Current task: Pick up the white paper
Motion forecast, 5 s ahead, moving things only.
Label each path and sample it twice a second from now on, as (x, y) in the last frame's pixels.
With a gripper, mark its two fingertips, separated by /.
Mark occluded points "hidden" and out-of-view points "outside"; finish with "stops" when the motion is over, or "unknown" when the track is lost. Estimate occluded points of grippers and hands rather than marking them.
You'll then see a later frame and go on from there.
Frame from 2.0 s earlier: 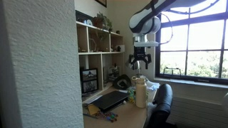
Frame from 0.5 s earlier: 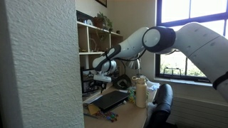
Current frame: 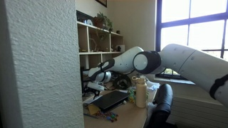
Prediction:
white paper: (94, 100) (94, 100) (94, 100) (94, 100) (94, 100) (93, 100) (93, 100) (92, 100) (89, 97) (87, 95) (87, 96)
gripper: (94, 98)/(85, 95) (89, 100)/(80, 96) (88, 101)/(79, 97) (91, 103)/(83, 99) (91, 103)/(83, 99) (89, 104)/(84, 101) (87, 103)/(86, 103) (86, 102)/(86, 102) (82, 98)/(82, 98) (78, 93)/(78, 93) (78, 95)/(77, 95)

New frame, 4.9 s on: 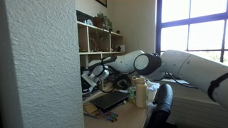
white paper: (87, 95) (87, 97) (89, 101) (95, 105) (95, 106) (93, 104) (90, 106) (87, 111) (90, 116) (93, 121) (97, 126)
gripper: (78, 94)/(78, 94) (80, 97)/(80, 97) (83, 100)/(83, 100) (92, 102)/(92, 102) (96, 105)/(96, 105) (93, 100)/(93, 100) (92, 101)/(92, 101) (91, 109)/(91, 109) (96, 115)/(96, 115) (105, 120)/(105, 120) (108, 124)/(108, 124)

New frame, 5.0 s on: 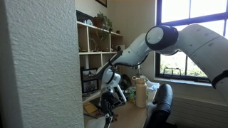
white paper: (97, 126) (98, 126) (99, 125) (100, 125) (99, 122) (97, 122) (95, 123) (95, 123) (95, 123) (95, 123) (92, 122)
gripper: (108, 124)/(108, 124) (109, 123)/(109, 123) (110, 123)/(110, 123) (110, 123)/(110, 123) (107, 120)/(107, 120) (107, 122)/(107, 122) (105, 122)/(105, 122) (105, 123)/(104, 123) (104, 123)/(104, 123) (104, 123)/(104, 123) (101, 123)/(101, 123)

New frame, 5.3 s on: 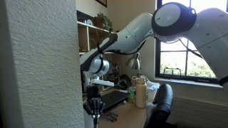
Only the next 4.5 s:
white paper: (90, 122) (90, 121) (92, 120) (95, 118) (101, 114) (103, 112) (102, 111) stops
gripper: (96, 124)/(96, 124) (96, 123)/(96, 123) (97, 120)/(97, 120) (97, 118)/(97, 118) (102, 113)/(102, 113) (104, 111)/(104, 111) (103, 110)/(103, 110) stops

